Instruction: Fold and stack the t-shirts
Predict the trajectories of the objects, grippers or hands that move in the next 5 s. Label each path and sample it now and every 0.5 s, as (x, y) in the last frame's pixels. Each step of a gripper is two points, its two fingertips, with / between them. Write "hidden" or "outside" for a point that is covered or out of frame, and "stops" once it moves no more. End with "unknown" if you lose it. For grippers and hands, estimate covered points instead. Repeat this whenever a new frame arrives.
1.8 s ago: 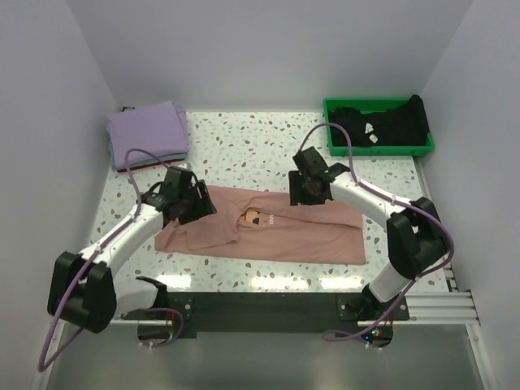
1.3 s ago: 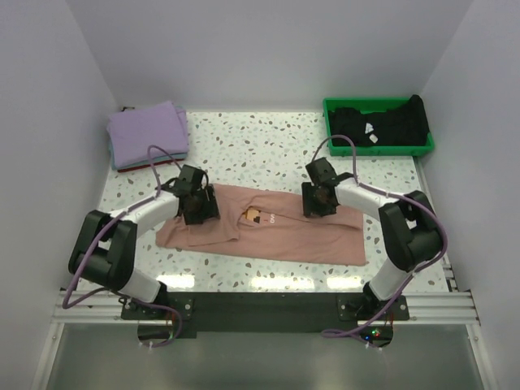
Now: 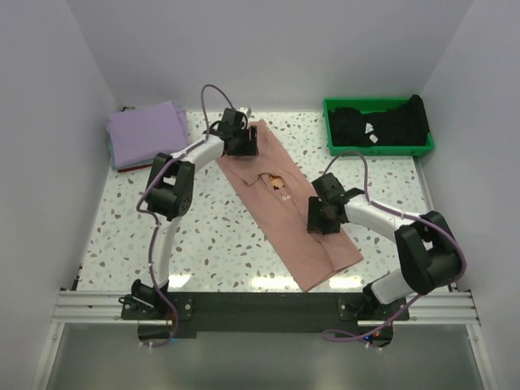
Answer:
pink t-shirt: (288, 206) (278, 203) (272, 202) (268, 202) stops
robot's left gripper: (242, 154)/(257, 154) (252, 143)/(267, 146) (256, 140)/(271, 144) (249, 143)/(268, 147) (236, 188)/(259, 193) (218, 248)/(242, 251) (220, 268)/(244, 271) (224, 277)/(242, 278) (238, 282)/(248, 283) (239, 283)/(245, 284) (242, 284)/(242, 284)
robot's right gripper: (308, 231)/(322, 233) (287, 239)/(301, 241) (276, 239)/(290, 241) (266, 238)/(281, 238) (298, 259)/(313, 259) (305, 272)/(316, 273) (303, 276)/(310, 277) stops

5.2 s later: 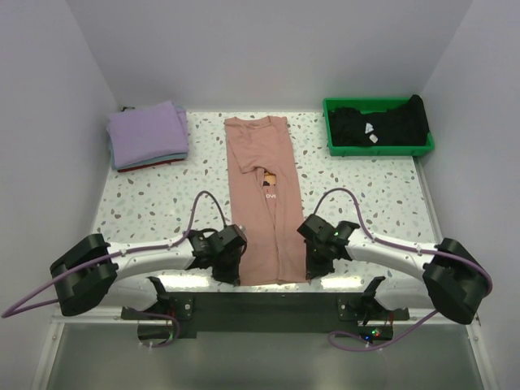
pink t-shirt: (266, 202) (264, 195) (262, 189) (263, 182) (263, 175) (262, 170) (262, 169) (262, 167) (262, 167) (262, 167) (258, 175)
robot's left gripper: (238, 283)/(238, 283) (231, 269)/(231, 269) (228, 256)/(229, 256) (227, 232)/(227, 232) (227, 204)/(227, 204) (228, 182)/(229, 182) (220, 176)/(235, 174) (213, 178)/(233, 175) (240, 196)/(258, 195) (238, 210)/(255, 209) (232, 218)/(249, 218)
robot's right gripper: (308, 278)/(308, 278) (304, 262)/(304, 262) (298, 246)/(298, 246) (295, 224)/(295, 224) (290, 198)/(291, 198) (286, 178)/(286, 178) (282, 171)/(292, 172) (282, 173)/(298, 174) (273, 183)/(287, 184) (266, 175)/(279, 175) (271, 152)/(285, 153)

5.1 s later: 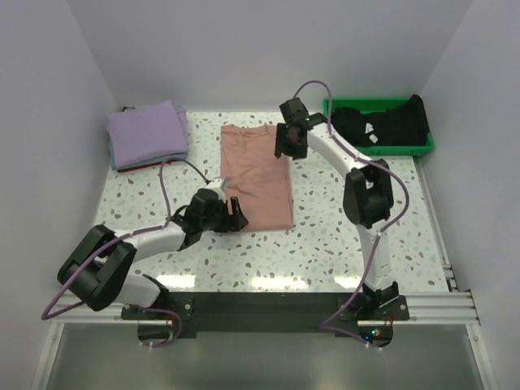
pink t-shirt: (257, 178) (254, 180) (254, 180) (254, 180) (253, 180) (253, 180) (253, 180) (254, 184) (254, 191) (256, 200) (257, 201)
robot's left gripper: (229, 222)/(247, 222) (217, 210)/(238, 208) (210, 233)/(228, 230) (207, 239)/(225, 236) (211, 238)/(224, 236) (213, 234)/(221, 232) (220, 230)/(220, 230) (216, 236)/(216, 236) (215, 241)/(215, 241) (215, 242)/(215, 242) (216, 238)/(216, 238)
robot's right gripper: (278, 157)/(293, 158) (286, 200)/(300, 201) (287, 226)/(297, 226) (287, 228)/(292, 228) (286, 229)/(288, 229) (286, 229)/(287, 229) (287, 230)/(287, 230) (291, 232)/(291, 232) (295, 236)/(295, 236) (300, 241)/(300, 241) (300, 233)/(300, 233)

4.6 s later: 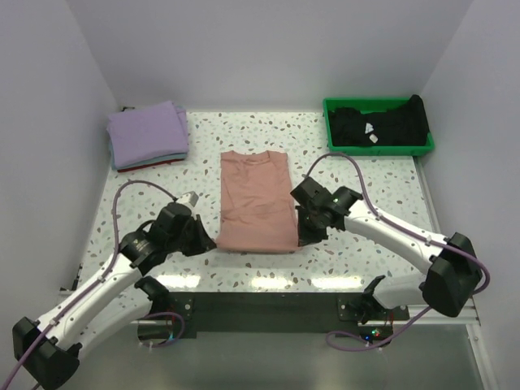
pink t-shirt: (257, 202) (257, 200) (259, 194) (261, 189) (263, 184) (262, 180) stops
robot's left gripper: (215, 245)/(215, 245) (216, 236)/(216, 236) (226, 214)/(226, 214) (225, 191)/(225, 191) (224, 178)/(224, 178) (220, 169)/(220, 169) (220, 164)/(220, 164) (210, 161)/(227, 153) (206, 166)/(226, 158) (213, 191)/(232, 185) (220, 193)/(237, 188)
robot's right gripper: (301, 243)/(301, 243) (299, 227)/(299, 227) (304, 198)/(304, 198) (300, 171)/(300, 171) (291, 152)/(291, 152) (286, 143)/(286, 143) (282, 145)/(282, 145) (273, 143)/(287, 145) (271, 138)/(287, 139) (269, 172)/(284, 172) (270, 179)/(285, 179)

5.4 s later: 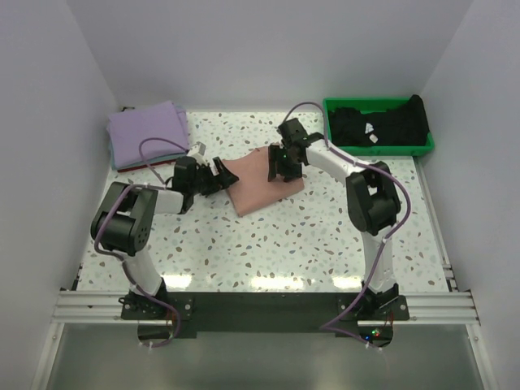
pink t-shirt: (261, 180) (262, 180) (263, 179) (244, 178) (242, 182) (244, 193) (243, 200) stops
robot's left gripper: (221, 184)/(238, 179) (231, 182)/(246, 177) (239, 180)/(240, 180) (219, 172)/(219, 172) (215, 174)/(216, 174) (219, 193)/(219, 193) (215, 202)/(224, 202) (197, 212)/(220, 210) (201, 221)/(219, 216) (208, 212)/(223, 205) (215, 208)/(228, 202)
robot's right gripper: (270, 179)/(285, 180) (269, 181)/(283, 181) (269, 183)/(283, 184) (273, 189)/(288, 189) (277, 195)/(292, 196) (263, 182)/(278, 182) (247, 196)/(261, 196) stops

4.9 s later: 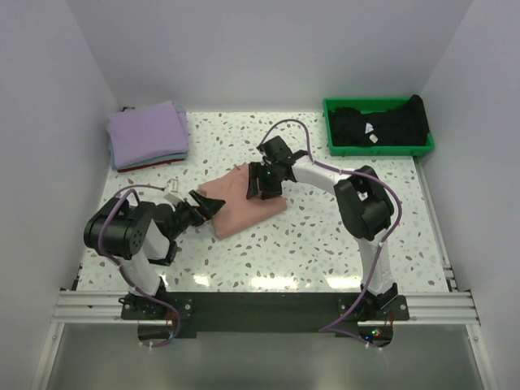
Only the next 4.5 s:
pink t-shirt: (241, 202) (243, 200) (241, 193) (228, 183) (210, 166) (197, 130) (186, 113) (170, 117) (158, 125) (150, 135)
robot's left gripper: (212, 208)/(225, 202) (227, 207)/(236, 202) (230, 193)/(232, 192) (208, 182)/(210, 182) (195, 157)/(197, 157) (190, 114)/(192, 115) (179, 99)/(180, 100) (160, 105)/(162, 105) (140, 119)/(142, 119) (109, 131)/(135, 124)
robot's right gripper: (248, 197)/(262, 198) (248, 198)/(262, 198) (252, 204)/(266, 204) (263, 210)/(278, 209) (269, 218)/(284, 217) (274, 222)/(289, 221) (281, 232)/(296, 231) (282, 233)/(298, 232) (286, 234)/(301, 233) (286, 233)/(302, 233)

